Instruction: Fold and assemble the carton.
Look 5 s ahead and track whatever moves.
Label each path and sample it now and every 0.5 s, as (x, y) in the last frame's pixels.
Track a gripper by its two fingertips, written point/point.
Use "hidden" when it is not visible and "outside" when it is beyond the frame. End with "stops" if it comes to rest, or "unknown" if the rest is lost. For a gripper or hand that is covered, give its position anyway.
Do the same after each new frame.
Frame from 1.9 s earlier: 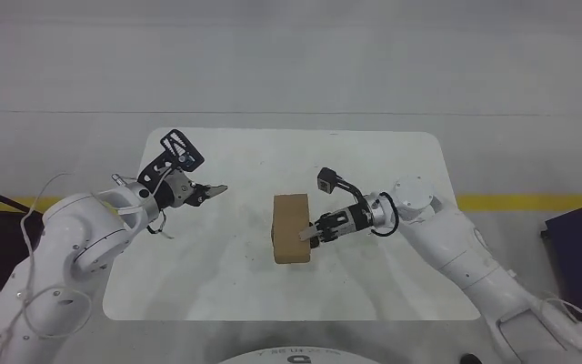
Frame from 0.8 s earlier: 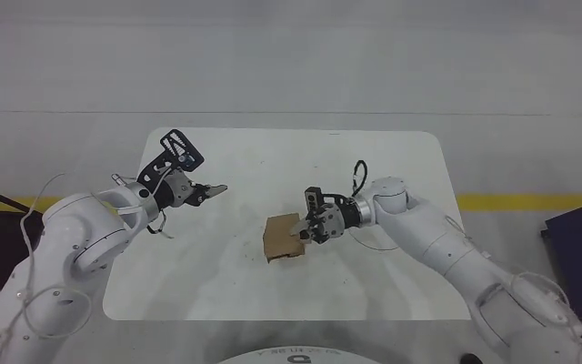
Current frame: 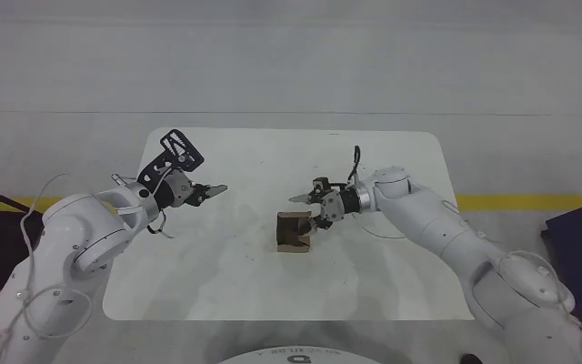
left gripper: (227, 187)/(188, 148) (227, 187)/(188, 148) (228, 187)/(188, 149) (233, 192)/(194, 153) (251, 215)/(214, 170) (256, 228)/(222, 187) (260, 241)/(230, 205) (270, 242)/(240, 205) (280, 248)/(252, 209) (267, 245)/(237, 206) (260, 237)/(229, 200)
right gripper: (289, 199)/(298, 233) (311, 180)/(317, 203) (318, 189)/(324, 198) (316, 192)/(335, 179) (319, 207)/(355, 172) (320, 221)/(357, 188) (320, 235)/(359, 203) (307, 227)/(344, 194) (298, 215)/(333, 182) (305, 211)/(341, 177) (315, 240)/(352, 202)

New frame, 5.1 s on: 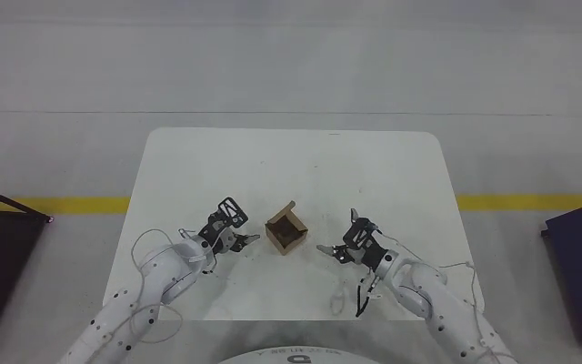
brown cardboard carton: (286, 230) (288, 227) (292, 221) (288, 220) (284, 218) (281, 217) (280, 218) (282, 216) (276, 221) (272, 225) (272, 226)
left gripper: (260, 236)/(229, 199) (283, 244)/(254, 205) (300, 265)/(277, 220) (291, 241)/(262, 207) (283, 218)/(246, 194) (278, 204)/(244, 189) (274, 200)/(258, 194) (262, 198)/(258, 194) (253, 207)/(249, 202) (251, 212)/(245, 206) (251, 213)/(246, 207)
right gripper: (316, 247)/(353, 208) (303, 234)/(336, 197) (305, 210)/(338, 176) (307, 213)/(341, 178) (310, 217)/(345, 181) (311, 220)/(347, 184) (310, 222)/(347, 186) (307, 222)/(344, 182) (293, 235)/(323, 187) (280, 235)/(307, 187) (274, 229)/(300, 184)

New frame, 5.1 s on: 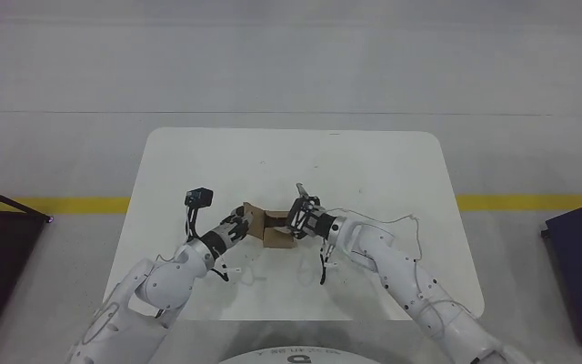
brown cardboard carton: (272, 227) (272, 227) (273, 227) (275, 227) (276, 227) (280, 228) (285, 229) (283, 224) (279, 227) (273, 230) (267, 233)
left gripper: (251, 213)/(246, 207) (251, 213)/(246, 207) (252, 214)/(246, 207) (256, 204)/(216, 190) (259, 217)/(218, 192) (270, 228)/(228, 194) (276, 231)/(235, 195) (275, 221)/(232, 188) (284, 220)/(240, 185) (278, 224)/(235, 189) (271, 228)/(229, 193)
right gripper: (274, 228)/(298, 183) (282, 207)/(315, 165) (273, 214)/(299, 170) (306, 204)/(346, 168) (299, 219)/(333, 183) (296, 224)/(326, 187) (297, 224)/(325, 187) (301, 223)/(334, 186) (298, 229)/(328, 191) (291, 228)/(322, 188) (284, 231)/(313, 189)

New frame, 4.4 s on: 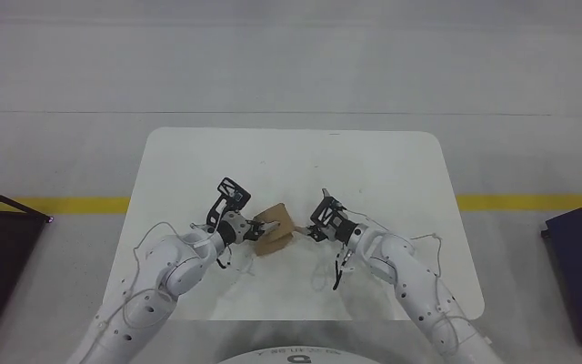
brown cardboard carton: (274, 229) (268, 233) (263, 236) (262, 237) (260, 237) stops
left gripper: (279, 223)/(236, 188) (272, 227)/(230, 192) (266, 232)/(224, 197) (266, 233)/(224, 197) (265, 229)/(222, 194) (256, 230)/(213, 196) (251, 233)/(207, 199) (250, 234)/(207, 201) (253, 233)/(209, 199) (255, 231)/(212, 197) (248, 223)/(204, 192)
right gripper: (293, 227)/(324, 188) (286, 231)/(315, 189) (278, 234)/(306, 189) (278, 235)/(306, 190) (275, 236)/(302, 191) (272, 237)/(298, 191) (270, 239)/(295, 192) (269, 236)/(295, 190) (273, 226)/(301, 183) (276, 216)/(307, 175) (273, 222)/(304, 182)

